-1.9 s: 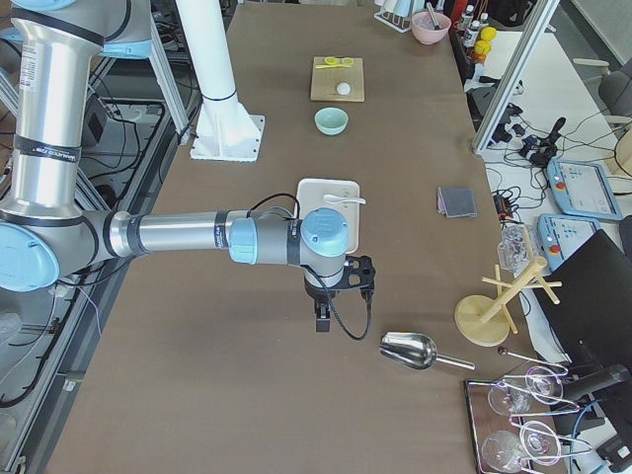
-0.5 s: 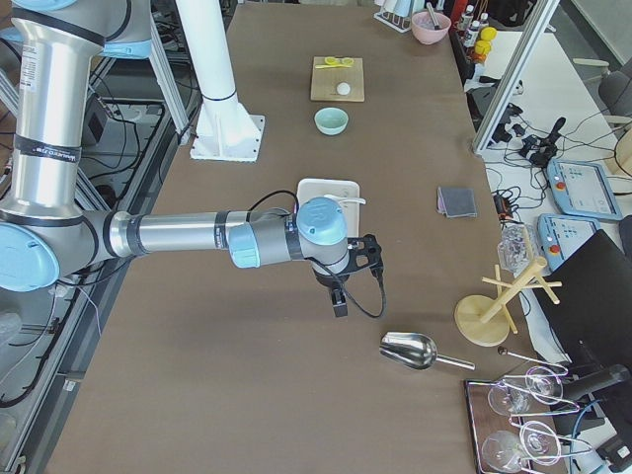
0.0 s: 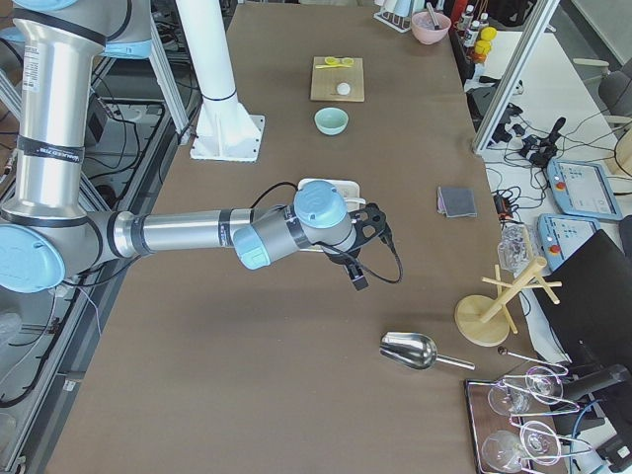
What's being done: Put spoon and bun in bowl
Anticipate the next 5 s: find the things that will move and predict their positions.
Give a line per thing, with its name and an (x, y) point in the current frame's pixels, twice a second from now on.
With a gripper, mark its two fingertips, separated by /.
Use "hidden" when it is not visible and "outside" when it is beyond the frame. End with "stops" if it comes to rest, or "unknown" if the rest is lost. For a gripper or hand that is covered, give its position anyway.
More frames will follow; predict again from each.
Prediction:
white spoon: (343, 199) (343, 199) (343, 199) (343, 198) (343, 197) (342, 185) (341, 159) (339, 133) (338, 121) stops
robot's left gripper: outside outside outside outside outside outside outside outside outside outside (361, 0)/(351, 5)
robot's right gripper: (346, 251)/(361, 281) (353, 231)/(363, 262) (364, 198)/(367, 224) (353, 193)/(354, 213) (347, 197)/(347, 210) (347, 193)/(347, 197) (348, 173)/(348, 177) (340, 135)/(339, 138) (338, 113)/(336, 116) (341, 108)/(334, 118) (350, 101)/(343, 117)

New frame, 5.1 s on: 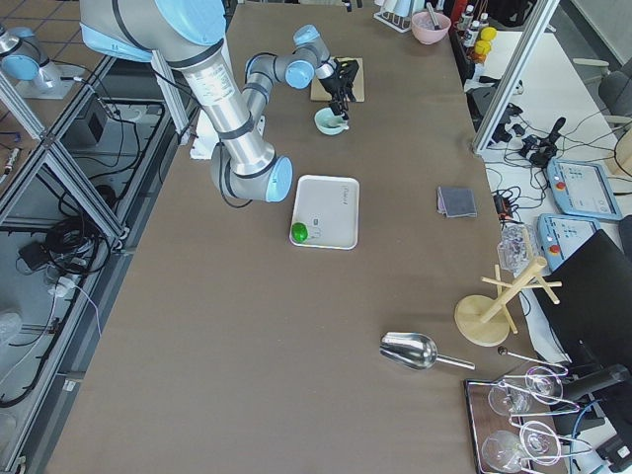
robot's left gripper: (360, 5)/(350, 10) (361, 34)/(350, 40) (356, 65)/(345, 71) (350, 79)/(340, 86) (348, 84)/(345, 86) (349, 86)/(348, 87) (343, 99)/(342, 99) (334, 107)/(329, 108) (339, 98)/(330, 100) (365, 60)/(358, 64) (372, 20)/(363, 24)
robot's right gripper: (353, 103)/(346, 119) (364, 118)/(363, 136) (366, 142)/(371, 162) (364, 154)/(371, 175) (365, 154)/(371, 175) (365, 154)/(371, 175) (365, 154)/(372, 175) (366, 154)/(372, 175) (366, 157)/(373, 178) (372, 179)/(379, 201) (372, 233)/(382, 261)

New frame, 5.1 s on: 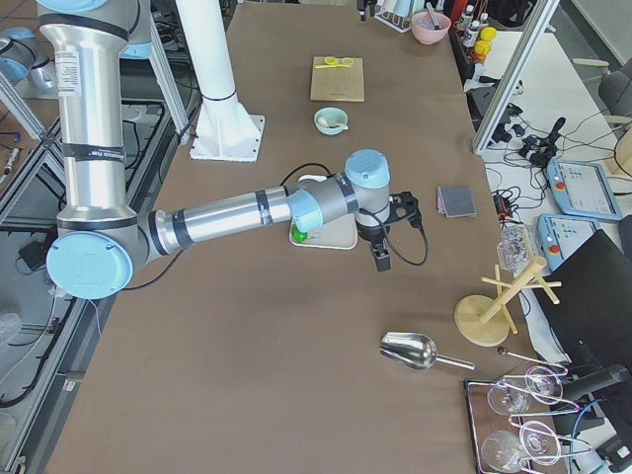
robot's left gripper: (373, 14)/(364, 19) outside outside outside stops
robot's right gripper: (371, 244)/(381, 272) (353, 276)/(363, 309) (335, 291)/(342, 324) (332, 289)/(339, 322) (331, 287)/(338, 319) (330, 285)/(338, 317) (329, 284)/(337, 315) stops

